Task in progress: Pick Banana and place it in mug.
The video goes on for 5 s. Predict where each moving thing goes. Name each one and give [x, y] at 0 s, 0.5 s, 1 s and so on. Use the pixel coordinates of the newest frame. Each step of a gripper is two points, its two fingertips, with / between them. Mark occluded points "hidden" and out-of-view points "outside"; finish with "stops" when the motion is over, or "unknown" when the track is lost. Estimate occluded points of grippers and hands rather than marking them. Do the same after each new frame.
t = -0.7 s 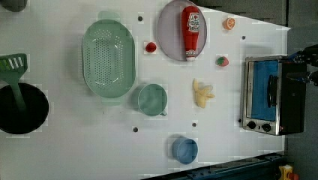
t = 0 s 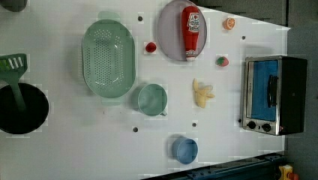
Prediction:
yellow plush peeled banana: [202, 93] [202, 93] [202, 93] [202, 94] [205, 95] [213, 95] [221, 95] [249, 101] [275, 109] [224, 122] [176, 118]
black two-finger gripper: outside outside [212, 96]/[227, 109] [203, 93]/[218, 103] [202, 90]/[215, 99] [208, 90]/[220, 97] [215, 90]/[224, 96] [242, 94]/[252, 100] [268, 99]/[278, 106] [215, 113]/[228, 120] [168, 110]/[180, 117]

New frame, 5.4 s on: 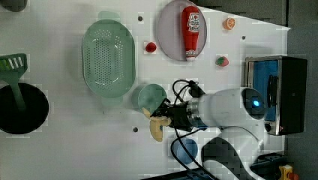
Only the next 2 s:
yellow plush peeled banana: [157, 124] [156, 117] [151, 103] stops
black two-finger gripper: [151, 116]/[160, 122] [151, 109]/[161, 116] [153, 96]/[167, 114] [182, 90]/[198, 110] [210, 86]/[226, 109]

